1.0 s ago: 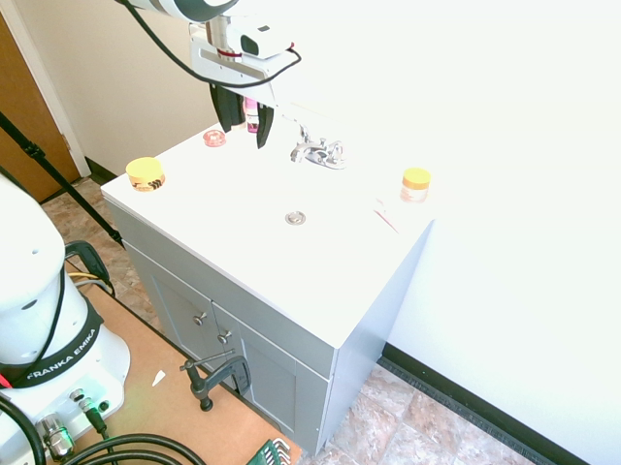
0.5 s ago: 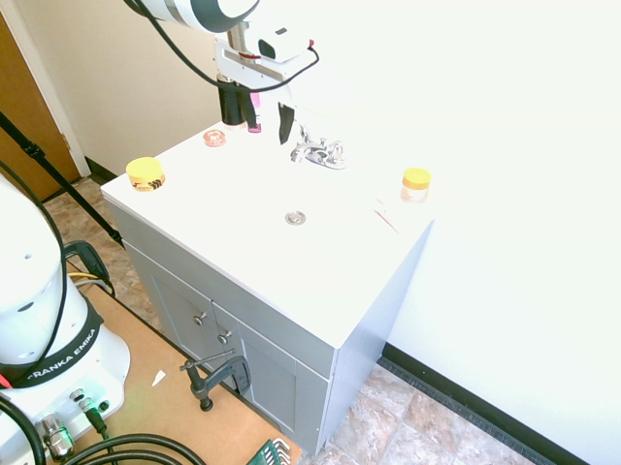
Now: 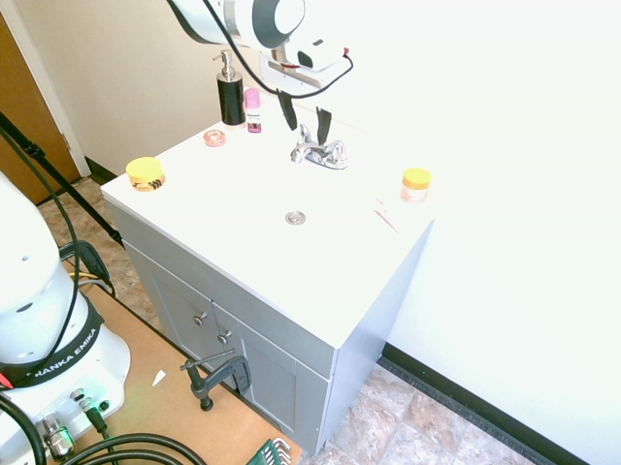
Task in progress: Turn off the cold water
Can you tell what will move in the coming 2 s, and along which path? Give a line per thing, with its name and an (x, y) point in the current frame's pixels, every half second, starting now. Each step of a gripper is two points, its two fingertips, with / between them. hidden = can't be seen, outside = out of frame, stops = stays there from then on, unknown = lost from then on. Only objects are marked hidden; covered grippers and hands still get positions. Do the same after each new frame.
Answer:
gripper: (327, 133)/(303, 117) (347, 136)/(324, 121) (355, 152)/(332, 137) (364, 159)/(341, 144) (381, 154)/(358, 140)

